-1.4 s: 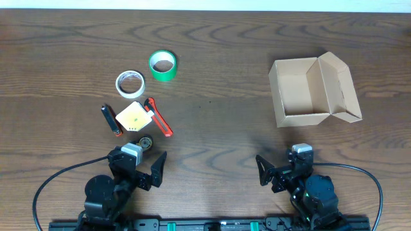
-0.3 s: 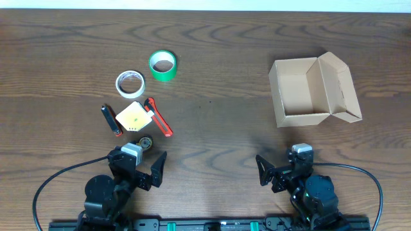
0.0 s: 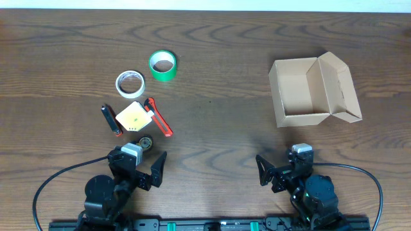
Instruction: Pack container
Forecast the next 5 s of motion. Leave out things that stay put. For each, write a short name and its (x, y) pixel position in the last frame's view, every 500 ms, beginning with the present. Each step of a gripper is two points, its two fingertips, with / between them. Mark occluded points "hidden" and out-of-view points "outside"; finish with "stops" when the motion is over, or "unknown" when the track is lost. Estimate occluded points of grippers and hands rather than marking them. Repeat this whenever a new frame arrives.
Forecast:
open cardboard box: (314, 90) (314, 90) (314, 90) (314, 90) (314, 90) (304, 87) (263, 87) (218, 89) (217, 85) (218, 84) (221, 86)
robot's right gripper: (258, 157)/(286, 151) (258, 157)/(286, 151) (260, 153)/(286, 153) (287, 118)/(316, 135) (289, 108)/(311, 131) (293, 108)/(308, 129) (289, 106)/(289, 106) (256, 105)/(256, 105) (254, 108)/(254, 108) (246, 101)/(254, 101) (238, 99)/(270, 99)

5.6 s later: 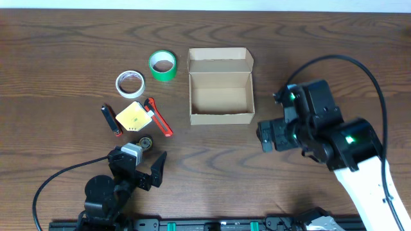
green tape roll: (162, 65) (162, 65) (162, 65) (162, 65) (162, 65) (162, 65) (162, 65) (162, 63) (161, 57) (188, 67) (208, 91)
robot's left gripper: (136, 142)/(165, 154) (138, 143)/(167, 155) (145, 151)/(171, 159) (130, 115)/(161, 119) (137, 61)/(167, 65) (143, 54)/(170, 58) (134, 53)/(160, 56) (141, 60)/(155, 61) (147, 55)/(148, 55) (176, 55)/(177, 55) (200, 84)/(201, 84)

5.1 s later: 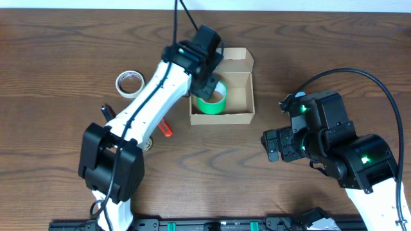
robot's left gripper: (203, 87)/(203, 87) (204, 80)/(204, 81) (200, 81)/(201, 82) (197, 78)/(205, 83) (168, 59)/(178, 63) (129, 72)/(144, 73) (139, 83)/(152, 84) (141, 87)/(149, 87) (143, 84)/(144, 84) (192, 63)/(193, 63) (219, 96)/(220, 96)

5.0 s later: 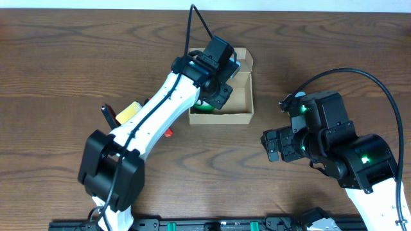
robot's left gripper: (219, 96)/(220, 96) (222, 97)/(222, 97) (219, 99)/(219, 99) (214, 97)/(221, 102) (186, 74)/(194, 78) (133, 88)/(138, 88) (124, 115)/(151, 108) (127, 120)/(152, 107) (122, 124)/(145, 107) (125, 125)/(146, 110) (127, 124)/(143, 113)

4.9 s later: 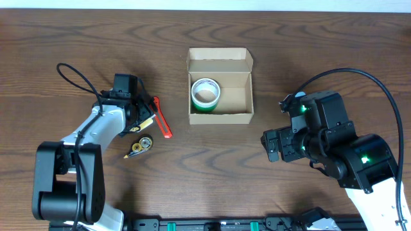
yellow sticky note pack: (136, 117) (136, 114) (141, 80) (193, 68) (211, 83) (208, 89) stops
robot's left gripper: (126, 125)/(144, 112) (126, 120)/(143, 109) (132, 77)/(151, 70) (191, 66)/(209, 69) (206, 77)/(223, 81) (200, 83)/(219, 87) (193, 82)/(220, 87) (177, 69)/(209, 73) (109, 91)/(144, 89) (93, 113)/(125, 109) (99, 120)/(129, 117)

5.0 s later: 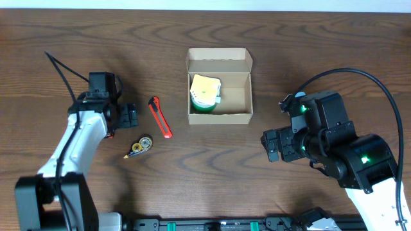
black and red stapler: (111, 121) (111, 121) (112, 120) (116, 119) (125, 98) (170, 69) (234, 71) (237, 83) (240, 93) (237, 95) (235, 97)
robot's left gripper: (99, 120)/(129, 117) (99, 125)/(127, 121) (109, 124)/(124, 123) (114, 122)/(119, 122) (117, 105)/(121, 104) (181, 57)/(185, 57) (238, 77)/(242, 77) (242, 92)/(245, 91) (241, 95)/(245, 94) (244, 95)/(248, 94) (241, 93)/(253, 92)

